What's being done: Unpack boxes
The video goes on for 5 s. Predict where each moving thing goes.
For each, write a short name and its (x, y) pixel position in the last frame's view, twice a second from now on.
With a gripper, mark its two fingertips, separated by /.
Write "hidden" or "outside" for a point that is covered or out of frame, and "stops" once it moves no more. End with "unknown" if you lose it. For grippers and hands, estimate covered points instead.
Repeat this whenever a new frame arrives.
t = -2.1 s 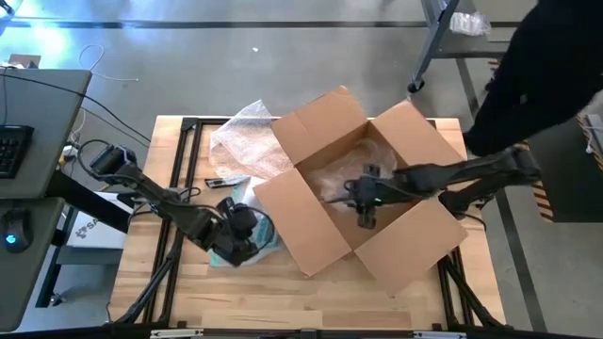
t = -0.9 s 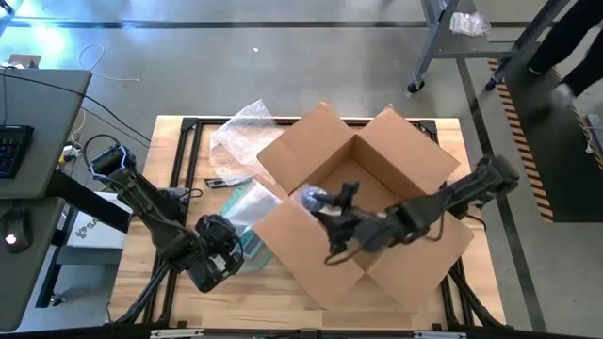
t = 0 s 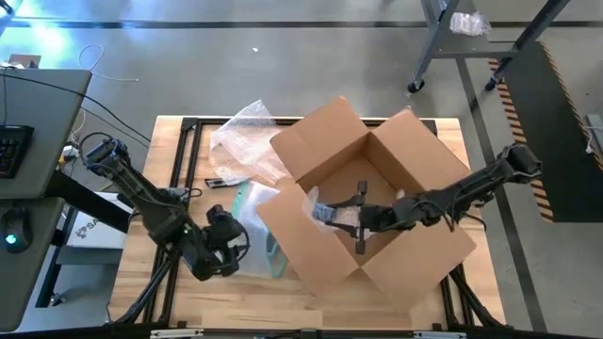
small blue patterned item: (324, 213) (323, 222) (324, 227) (324, 228) (312, 212) (302, 232) (296, 256) (296, 257) (301, 265) (310, 278) (319, 291)
robot's left gripper: (246, 231)/(250, 244) (305, 217)/(307, 234) (323, 218)/(322, 236) (329, 220)/(328, 234) (319, 207)/(321, 219) (299, 228)/(301, 241) (300, 248)/(302, 261) (300, 247)/(302, 263) (285, 248)/(288, 266) (292, 290)/(292, 301) (283, 304)/(283, 309)
robot's right gripper: (325, 222)/(326, 210) (325, 232)/(324, 219) (325, 233)/(324, 220) (325, 234)/(324, 222) (336, 226)/(337, 200) (332, 241)/(332, 215) (301, 274)/(298, 247) (295, 262)/(293, 249) (310, 252)/(310, 239) (315, 322)/(308, 309) (327, 324)/(322, 312)

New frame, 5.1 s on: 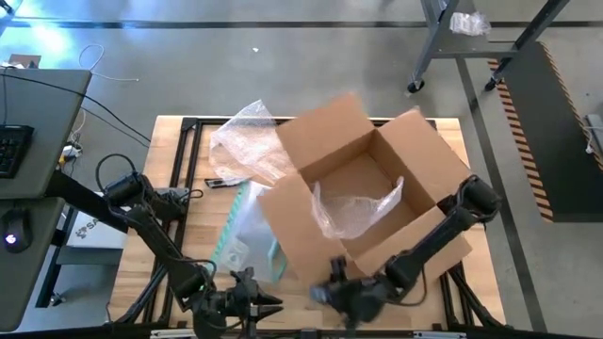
cardboard box: (367, 197) (360, 170) (359, 157) stops
clear bubble wrap: (355, 211) (346, 176) (343, 158) (341, 155) stops
small blue patterned item: (320, 294) (304, 278) (284, 266) (263, 250) hidden hidden hidden hidden hidden hidden hidden
teal calculator: hidden hidden hidden (274, 227) (273, 226) (269, 229) (266, 234) (266, 235) (265, 235) hidden hidden
robot's left gripper: (282, 305)/(283, 309) (272, 315)/(272, 318) (250, 293)/(250, 293) (249, 295)/(249, 295) (250, 305)/(250, 305) (250, 303)/(250, 303) (258, 294)/(257, 299) (258, 278)/(257, 288) (253, 273)/(253, 281) (264, 280)/(263, 287) (273, 290)/(273, 290)
robot's right gripper: (319, 301)/(317, 289) (292, 264)/(291, 252) (281, 266)/(281, 256) (257, 253)/(254, 246) (253, 240)/(249, 227) (265, 257)/(259, 244) (313, 289)/(308, 276) (326, 282)/(325, 270) (323, 283)/(323, 269) (322, 283)/(321, 270) (338, 282)/(339, 269)

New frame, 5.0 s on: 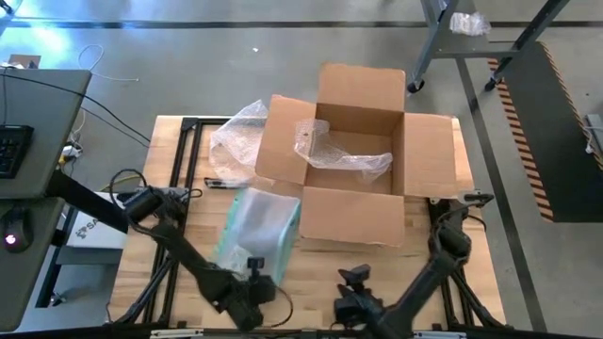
small blue patterned item: hidden hidden hidden hidden hidden (306, 278) (315, 275) (314, 267) (303, 266) hidden hidden
mesh zip pouch with teal trim: (258, 236) (252, 252) (248, 265) (248, 265) (252, 268) (272, 278) (282, 270) (289, 263) (283, 267) (280, 279) (286, 284)
teal calculator: hidden hidden (256, 278) (254, 278) (260, 279) (283, 280) (292, 278) (294, 271) (280, 274) (270, 285) (275, 290)
robot's left gripper: (273, 290)/(273, 290) (238, 297)/(238, 297) (231, 294)/(231, 294) (231, 295)/(231, 295) (233, 295)/(233, 295) (230, 286)/(230, 286) (233, 277)/(233, 277) (224, 262)/(226, 269) (259, 262)/(261, 270) (301, 273)/(300, 286) (317, 262)/(315, 279)
robot's right gripper: (338, 282)/(339, 269) (329, 305)/(326, 291) (301, 280)/(296, 268) (300, 279)/(292, 271) (295, 277)/(295, 276) (320, 259)/(320, 259) (328, 266)/(328, 266) (333, 257)/(333, 257) (322, 263)/(322, 263) (318, 273)/(318, 273) (322, 271)/(322, 271)

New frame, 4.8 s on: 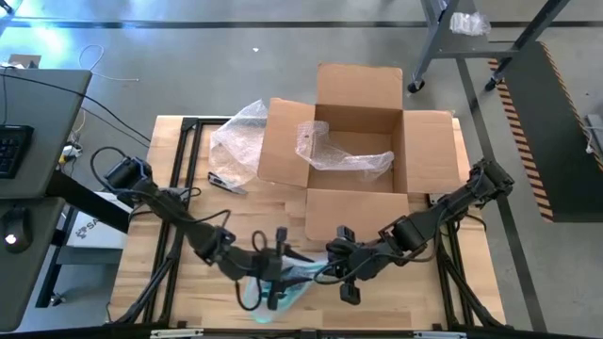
mesh zip pouch with teal trim: (284, 284) (289, 284) (294, 283) (301, 282) (307, 283) (311, 285) (315, 283) (315, 279) (307, 272) (304, 270) (301, 272)
teal calculator: (273, 290) (278, 290) (283, 290) (285, 290) hidden hidden hidden hidden hidden hidden hidden
robot's left gripper: (314, 263)/(313, 278) (321, 270)/(320, 287) (314, 267)/(316, 279) (318, 275)/(318, 281) (323, 278)/(323, 289) (331, 294)/(329, 305) (333, 289)/(333, 300) (326, 289)/(326, 292) (305, 282)/(305, 282) (301, 284)/(301, 284) (299, 265)/(299, 273)
robot's right gripper: (321, 272)/(321, 272) (322, 269)/(322, 269) (324, 270)/(324, 270) (326, 275)/(326, 275) (324, 289)/(324, 289) (331, 292)/(331, 292) (332, 292)/(332, 292) (335, 298)/(335, 298) (337, 306)/(336, 296) (322, 303)/(323, 296) (318, 297)/(318, 296)

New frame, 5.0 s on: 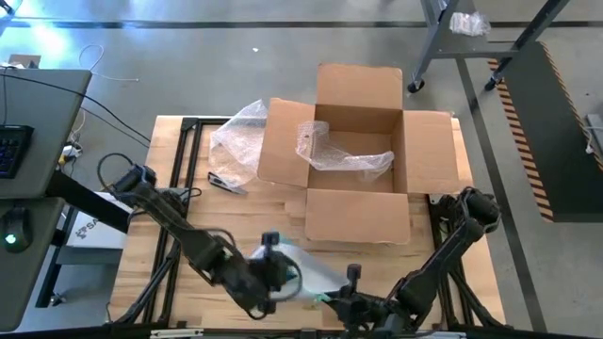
mesh zip pouch with teal trim: (301, 272) (304, 267) (302, 266) (300, 265) (303, 269) (309, 273) (314, 279) (320, 285) (304, 282) (278, 279) (249, 282)
robot's left gripper: (299, 267)/(298, 274) (304, 293)/(305, 297) (305, 283)/(308, 291) (313, 273)/(317, 285) (307, 274)/(307, 274) (271, 276)/(271, 276) (227, 273)/(227, 273) (230, 274)/(230, 274) (277, 285)/(277, 285) (277, 270)/(277, 270) (221, 274)/(221, 274)
robot's right gripper: (319, 296)/(319, 296) (310, 280)/(310, 280) (309, 277)/(309, 277) (311, 278)/(311, 278) (319, 285)/(319, 285) (345, 297)/(345, 297) (370, 292)/(370, 292) (358, 291)/(358, 291) (315, 291)/(314, 291) (353, 307)/(352, 292) (380, 308)/(382, 293)

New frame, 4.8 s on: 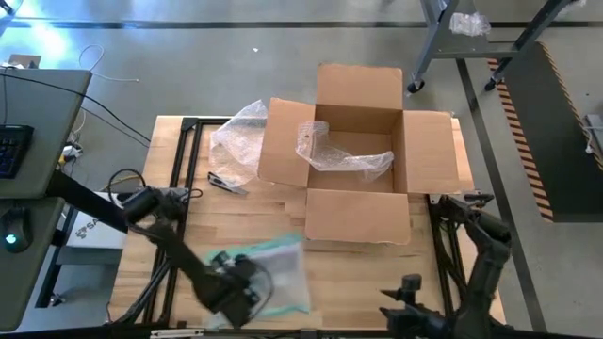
clear bubble wrap: (340, 153) (340, 153) (341, 158) (342, 168) (334, 149) (234, 119) (207, 135) (218, 145) stops
mesh zip pouch with teal trim: (256, 282) (235, 280) stops
robot's left gripper: (243, 276)/(243, 276) (246, 270)/(246, 270) (280, 267)/(280, 267) (282, 268)/(282, 268) (275, 259)/(275, 259) (258, 231)/(258, 231) (253, 233)/(253, 233) (254, 236)/(254, 236) (255, 243)/(255, 243) (282, 238)/(279, 246) (287, 184)/(278, 193)
robot's right gripper: (380, 305)/(382, 290) (362, 281)/(362, 267) (365, 168)/(365, 153) (363, 178)/(362, 172) (338, 141)/(338, 140) (276, 118)/(276, 118) (231, 135)/(231, 133) (244, 152)/(246, 134) (315, 209)/(305, 189) (373, 289)/(369, 267) (380, 307)/(381, 284)

